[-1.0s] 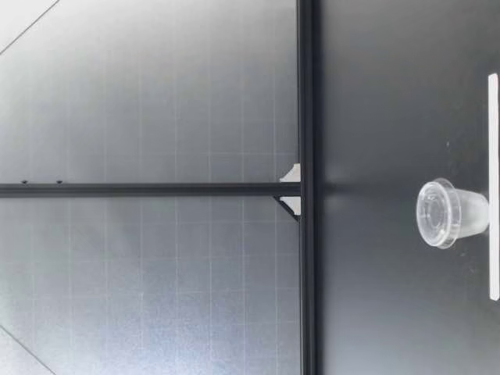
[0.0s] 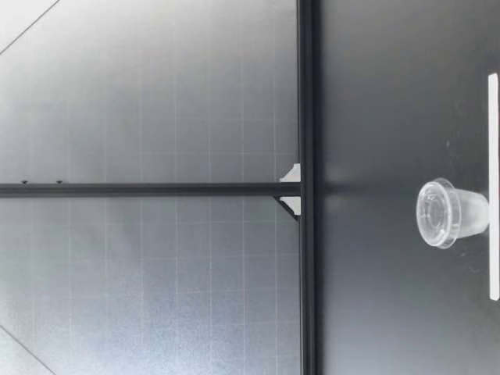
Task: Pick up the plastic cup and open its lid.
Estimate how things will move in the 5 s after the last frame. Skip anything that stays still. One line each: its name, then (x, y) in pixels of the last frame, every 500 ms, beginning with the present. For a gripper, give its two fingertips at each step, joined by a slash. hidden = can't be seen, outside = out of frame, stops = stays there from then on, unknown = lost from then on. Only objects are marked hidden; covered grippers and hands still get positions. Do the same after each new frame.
translucent plastic cup: (457, 213) (457, 213) (457, 213) (457, 213) (457, 213) (459, 212) (460, 214) (440, 217) (391, 218) (283, 203) (232, 197)
clear plastic lid: (438, 213) (438, 213) (438, 213) (438, 213) (438, 213) (448, 201) (454, 195) (433, 200) (383, 200) (267, 192) (214, 189)
robot's left gripper: outside (311, 352)/outside (396, 286)/(448, 306) (429, 250)/(487, 262) (439, 232)/(498, 241) (439, 223)/(498, 230) (444, 211)/outside (461, 206)/(494, 208) (421, 209)/(447, 211) (265, 187)/(271, 187) (236, 185)/(233, 184)
robot's right gripper: outside (150, 36)/(150, 36) (268, 150)/(268, 150) (371, 187)/(371, 187) (410, 186)/(410, 186) (430, 176)/(430, 176) (442, 179)/(442, 179) (445, 180)/(445, 180) (277, 158)/(277, 158) (122, 93)/(121, 93) (230, 109)/(154, 131)

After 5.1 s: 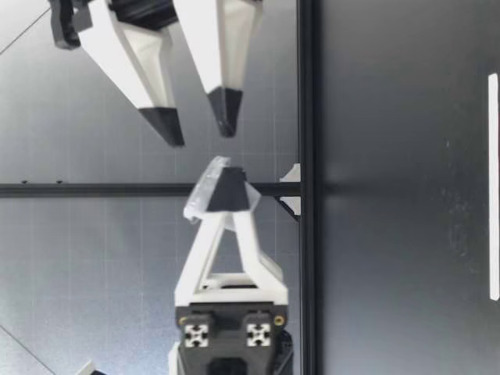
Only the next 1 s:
translucent plastic cup: (225, 196) (207, 197) (209, 201)
clear plastic lid: (207, 188) (188, 191) (336, 159)
robot's left gripper: (228, 186)/(225, 185) (207, 187)/(200, 187) (216, 192)/(210, 193)
robot's right gripper: (239, 118)/(159, 139) (228, 142)/(145, 155) (124, 124)/(47, 118)

